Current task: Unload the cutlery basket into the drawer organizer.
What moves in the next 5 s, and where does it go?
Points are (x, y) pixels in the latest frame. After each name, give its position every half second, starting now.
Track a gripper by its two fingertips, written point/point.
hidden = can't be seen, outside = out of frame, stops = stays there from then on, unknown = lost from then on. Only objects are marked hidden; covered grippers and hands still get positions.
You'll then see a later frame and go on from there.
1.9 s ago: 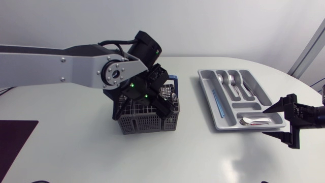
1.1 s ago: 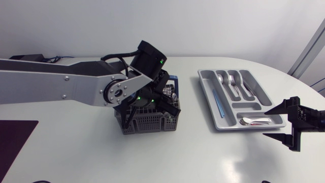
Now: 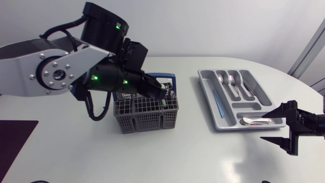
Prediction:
light green plastic spoon: (164, 95) (159, 90) (163, 88) (189, 106) (205, 110) (207, 109) (206, 107) (229, 103) (251, 112) (259, 119) (260, 121)
robot's left gripper: (159, 91)/(160, 91) (154, 86)/(155, 87) (159, 84)/(159, 84) (186, 110)/(186, 110) (205, 109)/(205, 109) (202, 106)/(202, 106) (201, 103)/(201, 103) (190, 93)/(196, 105) (175, 83)/(187, 96) (165, 87)/(177, 100) (163, 86)/(176, 100)
robot's right gripper: (259, 140)/(261, 118) (260, 134)/(263, 111) (256, 136)/(257, 112) (241, 131)/(231, 107) (213, 125)/(206, 102) (207, 123)/(206, 116) (204, 118)/(204, 117) (224, 111)/(224, 111) (256, 116)/(256, 116) (264, 119)/(264, 119) (263, 118)/(263, 118)

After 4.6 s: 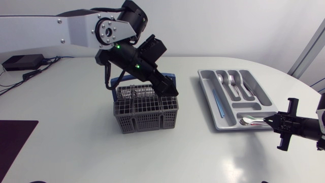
robot's left gripper: (165, 87)/(177, 100) (163, 87)/(176, 100) (161, 88)/(174, 102) (158, 88)/(173, 102) (159, 100)/(176, 113) (164, 100)/(179, 108) (170, 93)/(178, 97) (173, 95)/(176, 96) (170, 89)/(177, 92) (168, 93)/(177, 96) (174, 96)/(175, 97)
robot's right gripper: (263, 121)/(263, 121) (262, 119)/(263, 118) (263, 127)/(267, 110) (263, 111)/(273, 93) (258, 114)/(269, 96) (255, 117)/(266, 99) (255, 118)/(266, 100) (256, 120)/(266, 102) (255, 121)/(266, 103) stops

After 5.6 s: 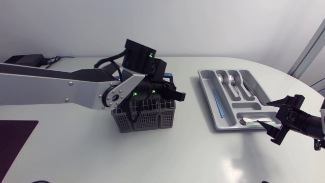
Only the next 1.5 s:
small metal spoon: hidden (168, 91) (177, 89) (178, 83)
robot's left gripper: (175, 92)/(175, 92) (173, 89)/(173, 89) (184, 86)/(184, 86) (182, 75)/(182, 75)

